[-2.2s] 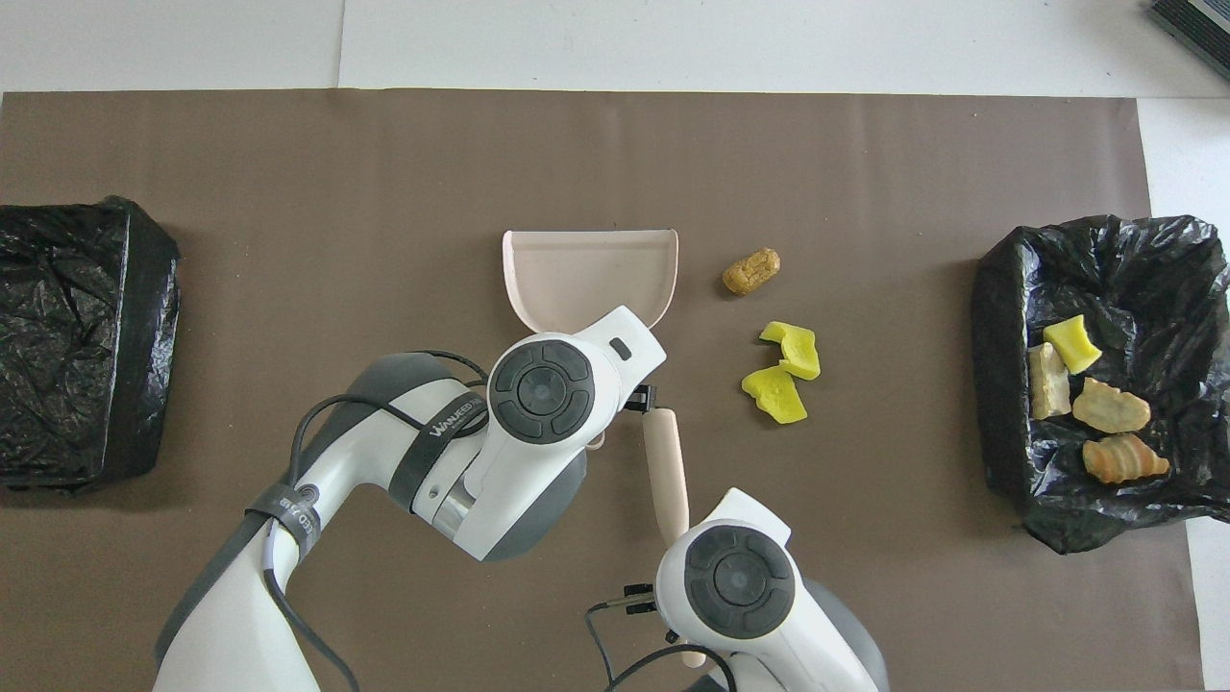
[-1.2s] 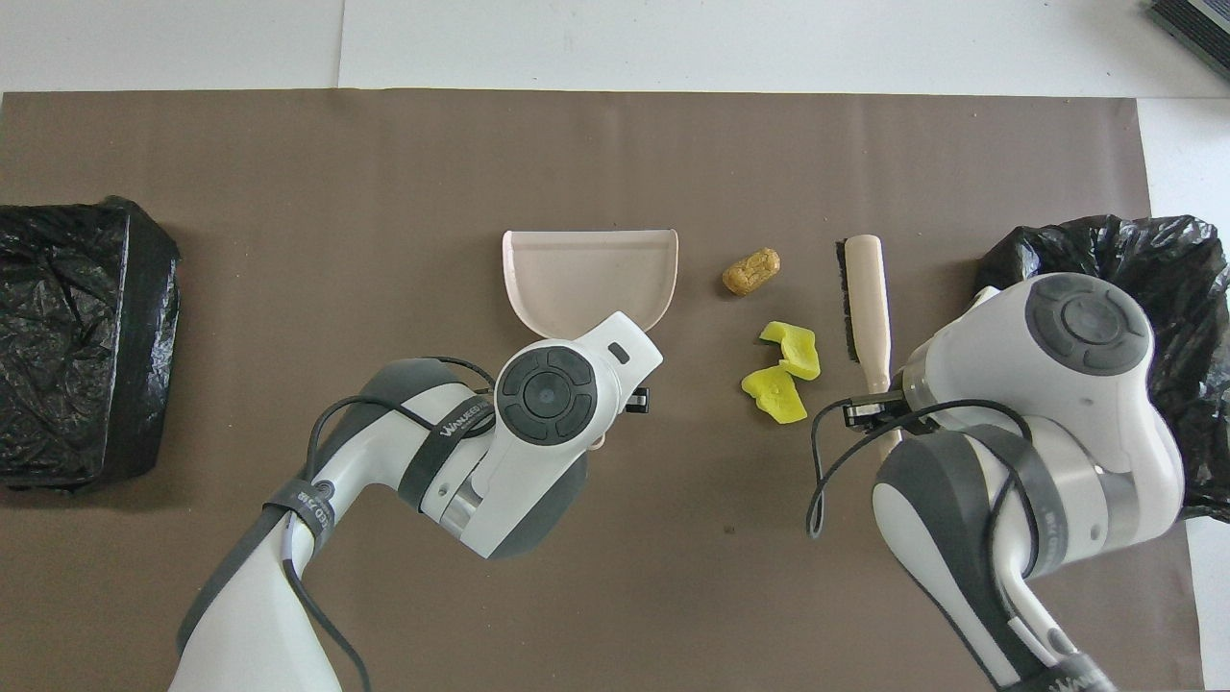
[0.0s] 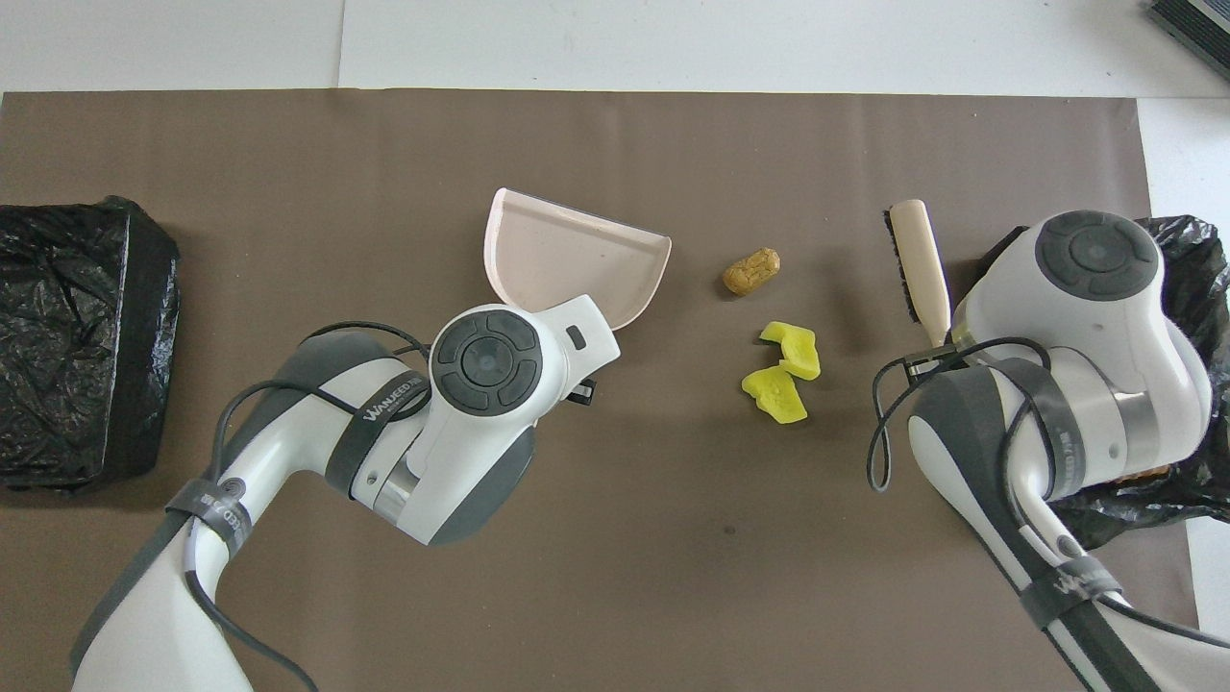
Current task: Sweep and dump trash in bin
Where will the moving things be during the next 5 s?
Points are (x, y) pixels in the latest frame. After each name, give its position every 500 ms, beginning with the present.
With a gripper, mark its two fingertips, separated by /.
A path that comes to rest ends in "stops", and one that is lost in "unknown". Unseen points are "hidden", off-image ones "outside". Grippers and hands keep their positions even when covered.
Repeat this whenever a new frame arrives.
beige dustpan: (567, 275) (552, 290) (552, 314) (568, 332) (578, 358) (587, 368) (581, 380) stops
beige hand brush: (936, 319) (936, 323) (919, 332) (844, 375) (748, 391) (674, 362) (760, 382) (756, 437) (721, 432) (700, 422) (769, 390)
yellow scrap with pointed tip: (792, 348) (792, 348) (792, 348) (792, 348) (700, 375) (619, 334) (712, 336) (714, 371) (663, 358) (621, 348) (622, 348)
yellow scrap: (775, 394) (775, 394) (775, 394) (775, 394) (720, 416) (692, 421) (693, 412) (683, 412) (643, 414) (609, 415) (609, 415)
robot's left gripper: (545, 378)/(521, 371) (496, 375)/(476, 360) (468, 377)/(454, 357) (472, 383)/(462, 361) (476, 403)/(468, 380) (486, 413)/(480, 390) (471, 407)/(467, 383) stops
robot's right gripper: (958, 372)/(936, 377) (958, 375)/(936, 379) (941, 383)/(920, 388) (870, 418)/(851, 423) (762, 446)/(745, 448) (669, 429)/(653, 426) (761, 444)/(741, 440) (760, 503)/(741, 501) (669, 493)/(651, 489) (708, 491)/(689, 489) (786, 467)/(765, 469)

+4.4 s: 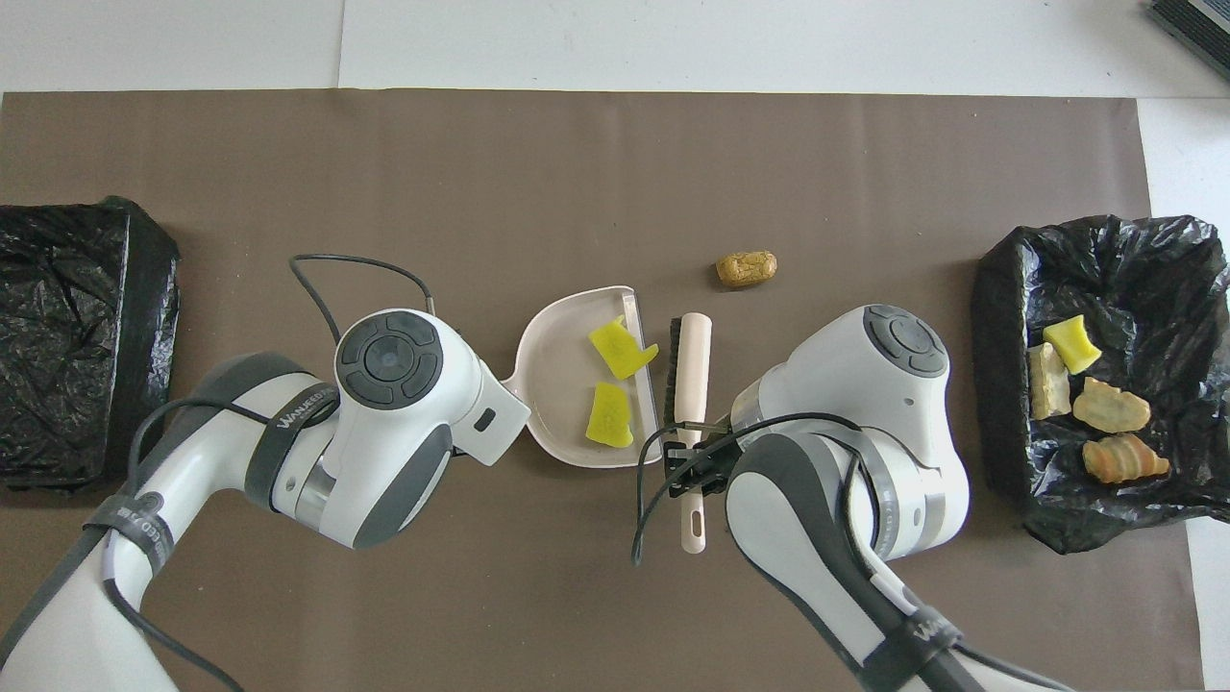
beige dustpan: (578, 383) (578, 383) (578, 383) (577, 381) (567, 371) (565, 371) (565, 371) (551, 364) (472, 341) (314, 302) (95, 278)
beige hand brush: (690, 427) (759, 395) (827, 334) (789, 312) (673, 379) (631, 420) (677, 428) (682, 485) (661, 540) (655, 556) (655, 553)
brown food nugget: (746, 267) (746, 267) (746, 267) (732, 273) (621, 311) (561, 327) (560, 327) (543, 320) (470, 299) (321, 261) (90, 241)
yellow scrap with pointed tip: (621, 348) (622, 348) (623, 348) (621, 347) (599, 343) (544, 375) (544, 375) (528, 366) (448, 343) (289, 304) (78, 298)
yellow scrap: (609, 415) (609, 415) (609, 415) (609, 414) (603, 403) (577, 417) (578, 417) (562, 411) (479, 393) (324, 357) (124, 337)
robot's left gripper: (466, 407)/(463, 383) (467, 406)/(464, 382) (467, 405)/(464, 382) (467, 407)/(463, 383) (464, 413)/(457, 390) (464, 413)/(457, 390) (462, 412)/(456, 389) (447, 405)/(440, 382) (359, 372)/(355, 348) (164, 329)/(161, 302) outside
robot's right gripper: (688, 490)/(670, 487) (771, 480)/(750, 482) (876, 375)/(855, 380) (815, 352)/(797, 359) (699, 428)/(681, 434) (645, 476)/(625, 478) (680, 489)/(658, 488) (692, 556)/(670, 556) (676, 607)/(655, 608) (670, 619)/(650, 620) (669, 614)/(648, 615)

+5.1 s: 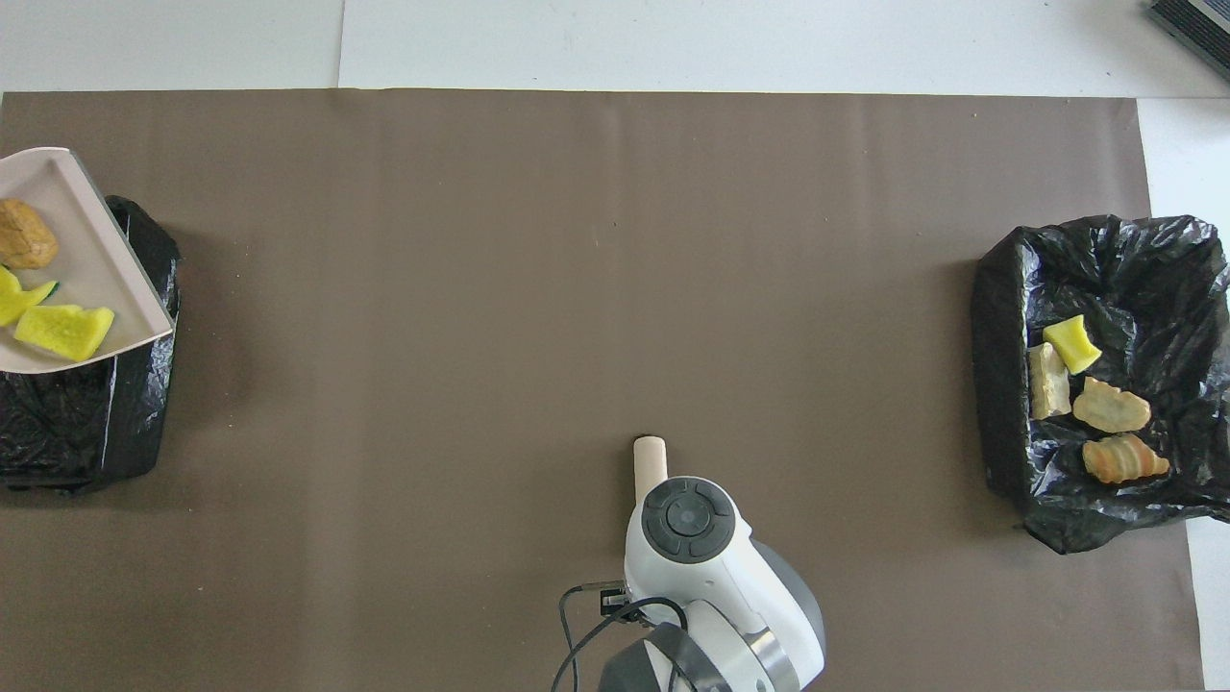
beige dustpan: (29, 271) (7, 299) (0, 331) hidden hidden hidden hidden (95, 284) (337, 261) (521, 247) (592, 234)
brown food nugget: (21, 235) hidden hidden (10, 334) (8, 337) (6, 342) (6, 342) (6, 342) hidden (6, 342) (6, 342)
yellow scrap: (63, 331) (15, 351) hidden hidden hidden hidden hidden hidden hidden hidden hidden
robot's left gripper: outside outside outside outside outside outside outside outside (230, 339)/(211, 319) (504, 348)/(480, 340) (599, 326)/(574, 326)
robot's right gripper: (669, 614)/(648, 615) (672, 604)/(639, 606) (675, 542)/(604, 545) (751, 404)/(676, 403) (846, 342)/(760, 336) (1042, 306)/(940, 307) (1196, 333)/(1084, 332) stops

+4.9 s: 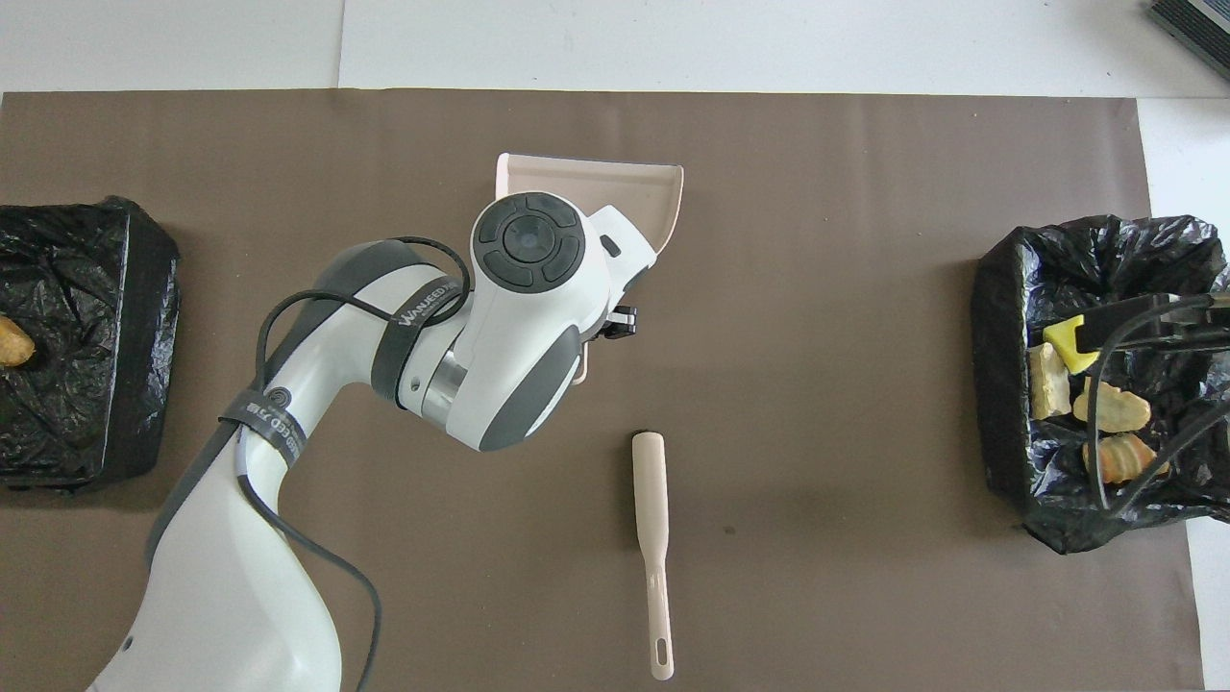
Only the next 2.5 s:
beige dustpan: (588, 233) (616, 241) (632, 248) stops
robot's left gripper: (589, 328)/(564, 327) (652, 334)/(628, 336) (661, 324)/(616, 327) (605, 279)/(525, 273) (275, 284)/(165, 262) (129, 336)/(7, 309)

